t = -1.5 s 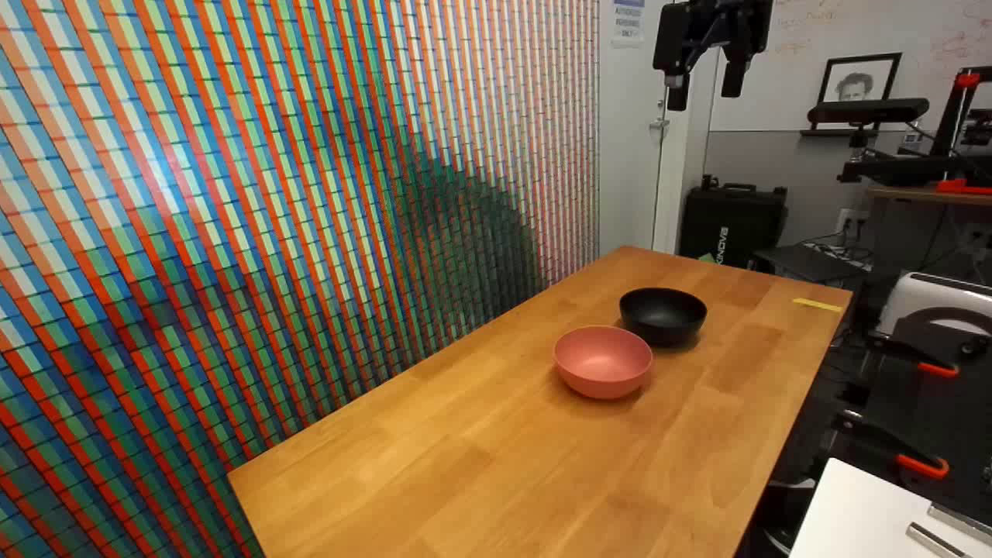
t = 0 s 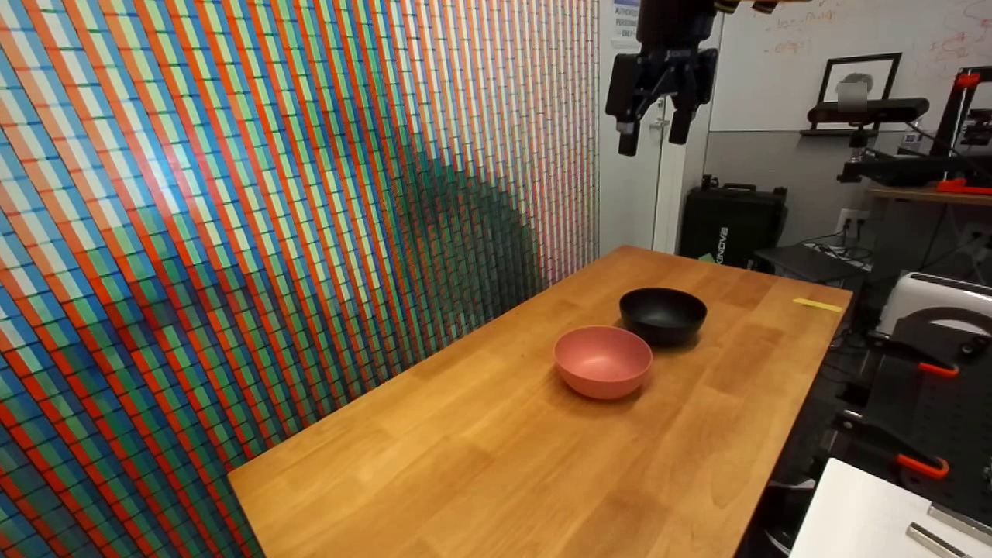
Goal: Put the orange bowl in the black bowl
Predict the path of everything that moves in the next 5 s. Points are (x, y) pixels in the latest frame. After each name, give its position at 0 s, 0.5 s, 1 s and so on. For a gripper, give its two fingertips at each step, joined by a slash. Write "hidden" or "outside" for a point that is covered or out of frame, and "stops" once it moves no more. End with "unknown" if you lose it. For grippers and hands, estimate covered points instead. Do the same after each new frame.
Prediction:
salmon orange bowl: (603, 361) (603, 361) (603, 361) (603, 361) (603, 361) (603, 361) (604, 360) (606, 359) (608, 357) (604, 347) (588, 323)
gripper: (673, 143)/(628, 154) (651, 216)/(609, 233) (641, 263)/(606, 289) (616, 292)/(583, 320) (601, 312)/(569, 341) (597, 334)/(565, 365) (596, 347)/(566, 378) (585, 363)/(566, 383) (576, 371)/(574, 374) (577, 363)/(574, 366) (555, 325)/(551, 328)

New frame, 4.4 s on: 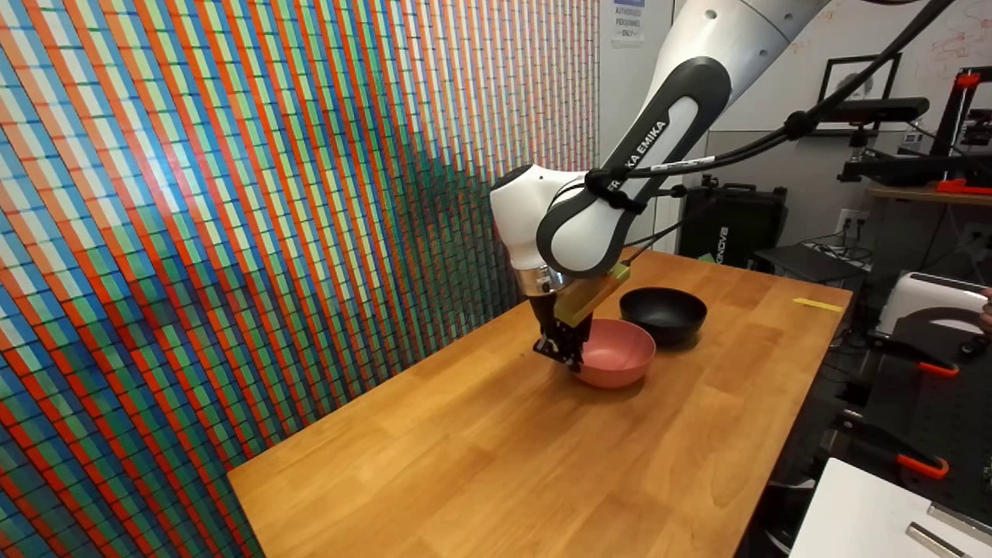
salmon orange bowl: (608, 352) (587, 329) (599, 302) (613, 275) (635, 261) (658, 286) (665, 315) stops
gripper: (579, 366)/(576, 369) (559, 333)/(555, 336) (551, 297)/(547, 300) (572, 266)/(568, 269) (605, 257)/(601, 259) (634, 264)/(631, 266) (651, 271)/(647, 274) (649, 279)/(645, 282) (631, 265)/(613, 278) (602, 238)/(566, 258) (578, 222)/(542, 237)

